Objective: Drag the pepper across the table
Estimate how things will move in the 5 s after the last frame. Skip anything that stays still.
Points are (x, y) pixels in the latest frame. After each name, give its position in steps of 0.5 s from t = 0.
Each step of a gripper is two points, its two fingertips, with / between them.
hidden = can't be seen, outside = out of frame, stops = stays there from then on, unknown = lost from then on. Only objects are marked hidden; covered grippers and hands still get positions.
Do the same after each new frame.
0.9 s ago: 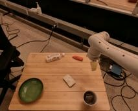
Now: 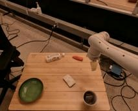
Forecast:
robot's right gripper: (92, 71)/(87, 58) (92, 71)/(87, 58) (92, 71)/(87, 58) (89, 68)/(86, 56) (88, 64)/(87, 52) (88, 63)/(88, 51) (85, 62)/(86, 51) (80, 64)/(81, 54) (80, 63)/(81, 54) (81, 61)/(81, 57) (82, 60)/(82, 59)

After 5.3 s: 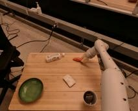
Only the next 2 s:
red pepper: (78, 60) (78, 62) (80, 67) (82, 72) (83, 76)
robot's right gripper: (82, 60)/(82, 60) (82, 63)/(82, 62) (84, 67)/(84, 66) (86, 73)/(86, 72) (89, 76)/(89, 76)

